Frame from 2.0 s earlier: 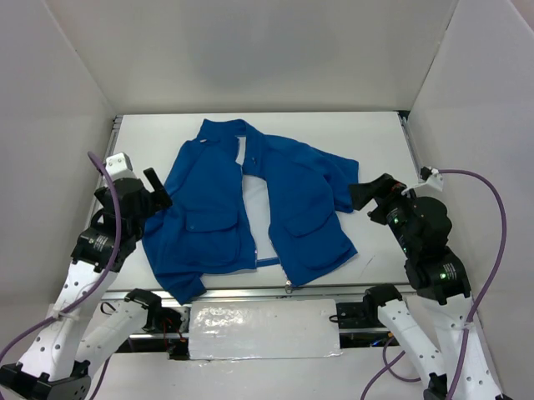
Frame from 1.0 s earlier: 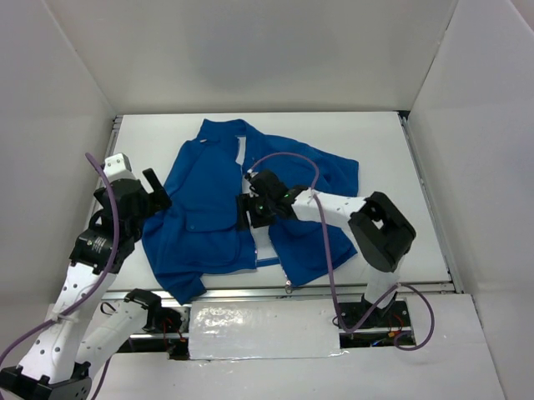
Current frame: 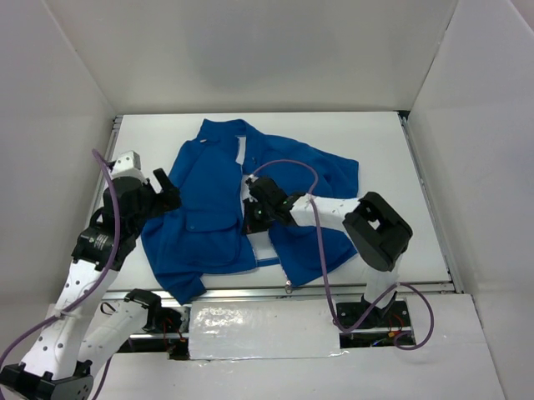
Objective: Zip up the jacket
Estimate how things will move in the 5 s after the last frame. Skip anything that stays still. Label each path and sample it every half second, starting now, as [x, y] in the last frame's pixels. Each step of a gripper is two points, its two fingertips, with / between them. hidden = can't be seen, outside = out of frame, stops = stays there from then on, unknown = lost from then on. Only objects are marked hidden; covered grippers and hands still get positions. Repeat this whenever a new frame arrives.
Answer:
robot's left gripper: [149, 200]/[178, 190] [214, 230]/[228, 227] [214, 224]/[227, 223] [228, 235]/[242, 234] [223, 235]/[240, 233] [223, 237]/[226, 237] [220, 239]/[225, 238] [217, 240]/[226, 239] [238, 239]/[244, 241] [235, 241]/[245, 243] [226, 242]/[242, 243]
robot's right gripper: [243, 232]/[243, 232] [227, 203]/[227, 203] [232, 204]/[232, 204] [233, 204]/[233, 204] [226, 213]/[226, 213] [233, 219]/[242, 222] [249, 235]/[260, 236] [259, 245]/[259, 245] [245, 227]/[245, 227] stops

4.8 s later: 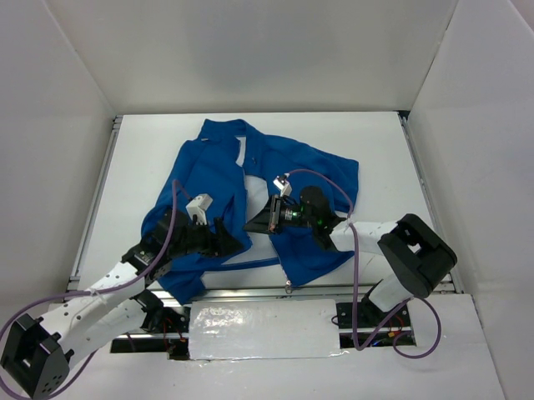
robot's left gripper: [228, 243]/[243, 244] [231, 240]/[245, 242] [236, 240]/[242, 241] [236, 243]/[243, 244] [240, 244]/[240, 244] [235, 241]/[235, 241] [215, 227]/[215, 227] [209, 229]/[210, 229] [210, 230]/[210, 230] [210, 229]/[210, 229] [208, 224]/[208, 224]
robot's right gripper: [243, 227]/[243, 227] [241, 230]/[241, 230] [240, 230]/[240, 230] [240, 230]/[240, 230] [239, 229]/[240, 231] [254, 227]/[264, 232] [276, 256]/[292, 254] [291, 276]/[307, 271] [294, 281]/[306, 276] [296, 279]/[296, 279] [247, 232]/[247, 232]

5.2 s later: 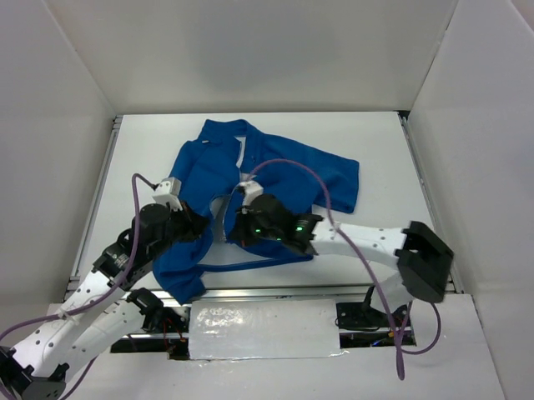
robot's left gripper: [207, 219]/[208, 219] [197, 217]/[197, 217] [192, 215]/[192, 215] [211, 212]/[211, 212] [220, 214]/[221, 214] [221, 215]/[222, 215] [223, 217]/[223, 217] [223, 217]/[223, 217] [223, 218]/[223, 218] [223, 219]/[224, 219] [229, 224]/[229, 224]
robot's right gripper: [231, 235]/[231, 235] [256, 213]/[256, 213] [245, 205]/[245, 205] [245, 211]/[245, 211] [242, 224]/[242, 224] [238, 222]/[238, 222] [238, 222]/[238, 222] [240, 222]/[240, 222] stops

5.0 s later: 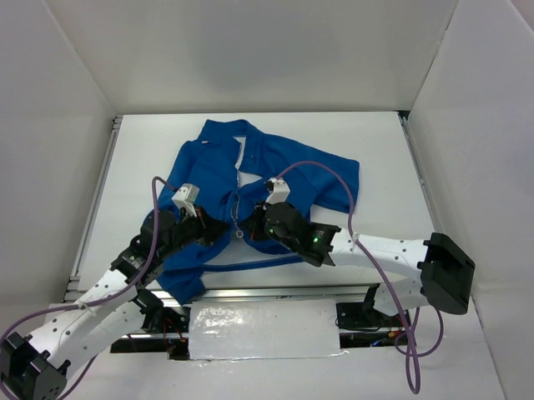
robot's left gripper: [229, 225]/[229, 225] [236, 230]/[237, 230] [234, 233]/[234, 233] stops
robot's right gripper: [243, 223]/[243, 223] [246, 222]/[246, 222] [245, 227]/[245, 227] [240, 226]/[247, 224] [237, 220]/[256, 214] [241, 254]/[254, 247] [236, 250]/[249, 244] [234, 248]/[244, 243] [236, 248]/[243, 246] [240, 248]/[242, 248] [242, 247]/[242, 247]

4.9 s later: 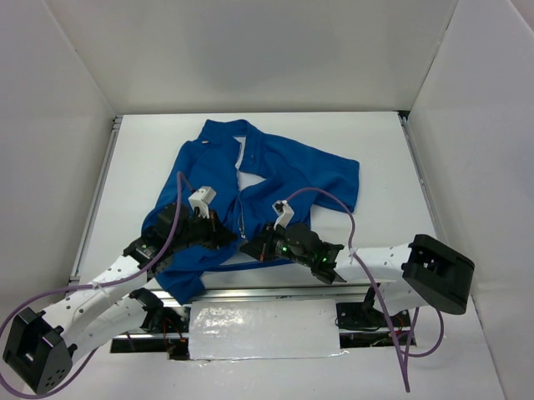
blue jacket: [236, 202] [236, 202] [236, 202] [236, 202] [237, 201] [245, 197] [265, 183] [270, 183] [273, 183] [270, 187] [265, 192]
robot's left gripper: [236, 236]/[237, 236] [238, 234]/[239, 234] [239, 234]/[239, 234] [241, 237]/[242, 237] [240, 243]/[240, 243] [233, 244]/[234, 244] [220, 235]/[220, 235] [207, 236]/[207, 236] [209, 238]/[209, 238] [190, 257]/[213, 247] [175, 221]/[204, 211]
robot's right gripper: [242, 248]/[242, 248] [236, 244]/[236, 244] [238, 232]/[238, 232] [237, 226]/[237, 226] [240, 180]/[240, 180] [255, 111]/[255, 111] [273, 82]/[273, 82] [307, 76]/[307, 76] [307, 70]/[307, 70] [319, 50]/[322, 64] [337, 74]/[356, 91]

